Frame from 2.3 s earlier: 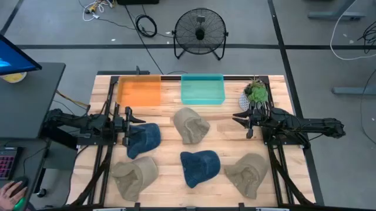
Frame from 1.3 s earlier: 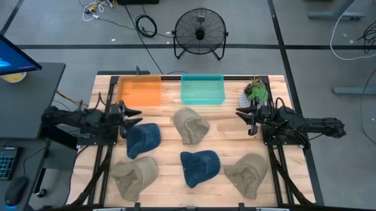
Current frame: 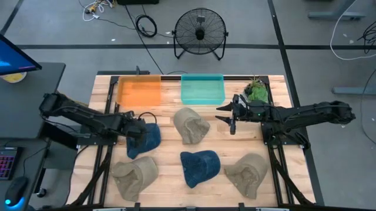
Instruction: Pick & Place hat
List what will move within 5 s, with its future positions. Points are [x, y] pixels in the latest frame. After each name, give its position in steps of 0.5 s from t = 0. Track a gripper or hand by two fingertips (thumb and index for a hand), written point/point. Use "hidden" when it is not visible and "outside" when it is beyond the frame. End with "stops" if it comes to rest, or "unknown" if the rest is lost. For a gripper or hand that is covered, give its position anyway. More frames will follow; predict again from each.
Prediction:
blue denim cap: [143, 139] [145, 125] [146, 110] [147, 96] [143, 91] [141, 90] [143, 95] stops
robot's left gripper: [138, 127]/[140, 133] [140, 132]/[141, 133] [140, 121]/[140, 122] [136, 86]/[136, 86] [136, 76]/[136, 76] [140, 83]/[140, 83] [139, 87]/[140, 90] [138, 79]/[138, 87] [160, 74]/[161, 83] [177, 108]/[175, 118] [185, 138]/[181, 147]
robot's right gripper: [215, 116]/[216, 109] [215, 117]/[216, 109] [215, 117]/[216, 110] [215, 117]/[216, 110] [215, 117]/[216, 110] [215, 117]/[216, 110] [215, 117]/[216, 110] [215, 117]/[216, 110] [215, 117]/[216, 110] [210, 128]/[210, 121] [203, 150]/[202, 143]

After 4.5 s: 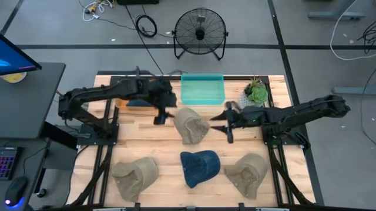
blue denim cap: [200, 168] [200, 168] [200, 168] [200, 169] [179, 142] [157, 116] [136, 90] [140, 91] [144, 91] stops
robot's left gripper: [177, 108]/[175, 118] [185, 138]/[181, 147] [198, 152]/[194, 161] [193, 156]/[193, 157] [172, 131]/[172, 131] [144, 98]/[144, 99] [134, 79]/[134, 80] [142, 84]/[142, 84] [144, 86]/[144, 87] [143, 85]/[143, 89] [140, 79]/[141, 86]
robot's right gripper: [210, 128]/[210, 121] [203, 150]/[202, 143] [211, 150]/[211, 144] [214, 150]/[214, 144] [214, 150]/[214, 143] [211, 149]/[211, 142] [209, 142]/[209, 136] [208, 137]/[208, 131] [207, 137]/[207, 131] [204, 131]/[204, 125] [202, 127]/[202, 119]

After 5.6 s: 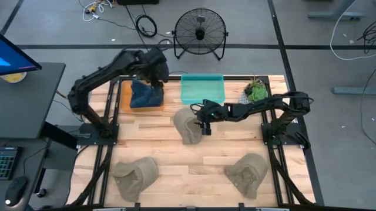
khaki cap: [191, 125] [191, 125] [190, 125] [189, 120] [201, 86] [201, 91] [202, 84] [203, 79] [202, 85] stops
hand on the right: outside outside outside outside outside [231, 208]/[234, 204] [236, 205]/[238, 200] [238, 201]/[240, 196] [231, 198]/[234, 193] [231, 199]/[233, 193] outside
robot's left gripper: [162, 81]/[164, 87] [172, 99]/[172, 106] [174, 108]/[175, 115] [173, 111]/[174, 117] stops
robot's right gripper: [195, 123]/[195, 115] [195, 122]/[195, 114] [195, 121]/[195, 117] [196, 110]/[196, 110] [210, 80]/[210, 80] [205, 84]/[205, 84] [203, 80]/[203, 80] [209, 72]/[209, 72] [205, 80]/[205, 79] [205, 83]/[206, 77] [208, 100]/[208, 93]

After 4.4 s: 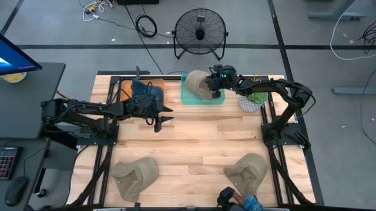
khaki cap: [247, 174] [247, 174] [247, 174] [247, 174] [249, 173] [250, 172] [251, 172] [252, 173] [248, 162] [231, 128] [216, 101]
robot's left gripper: [173, 111]/[174, 118] [173, 112]/[174, 117] [173, 112]/[174, 117] [173, 112]/[174, 117] [175, 125]/[174, 131] stops
robot's right gripper: [205, 82]/[206, 78] [205, 94]/[206, 86] [221, 130]/[220, 122] [234, 166]/[233, 160] [238, 173]/[238, 166] [242, 170]/[242, 163] [246, 168]/[246, 161] [250, 166]/[250, 160] [241, 160]/[240, 160] [218, 125]/[217, 125] [217, 95]/[217, 95]

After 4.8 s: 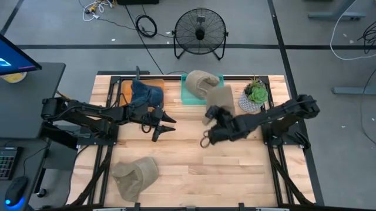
khaki cap: [219, 105] [211, 94] [202, 83] [199, 81] [197, 84] stops
robot's right gripper: [216, 106]/[216, 106] [210, 85]/[210, 85] [203, 79]/[203, 79] [201, 85]/[201, 85] [197, 89]/[195, 86] [203, 84]/[202, 79] [197, 90]/[199, 84] [196, 89]/[200, 86] [196, 91]/[197, 90] [198, 87]/[198, 87] [199, 96]/[199, 96]

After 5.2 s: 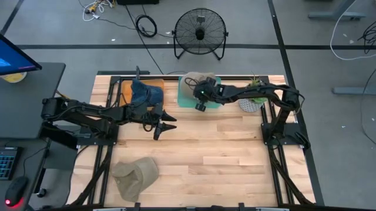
khaki cap: [135, 177] [135, 177] [135, 177] [135, 177] [137, 177] [140, 178] [157, 150] [174, 123] [185, 104] [188, 99] [191, 94]
robot's left gripper: [177, 121]/[177, 127] [177, 120]/[177, 126] [179, 124]/[177, 131] [147, 152]/[146, 158] [134, 167]/[133, 174] [139, 167]/[139, 169] [161, 154]/[162, 154] [173, 119]/[174, 119] [175, 101]/[175, 102] [177, 92]/[177, 92] [187, 95]/[187, 95]
robot's right gripper: [198, 94]/[199, 92] [197, 97]/[199, 92] [197, 112]/[198, 107] [198, 115]/[199, 110] [198, 115]/[199, 110] [198, 115]/[199, 110] [198, 115]/[198, 110] [200, 107]/[201, 102] [204, 96]/[206, 90] [195, 95]/[198, 86] [202, 85]/[204, 78]

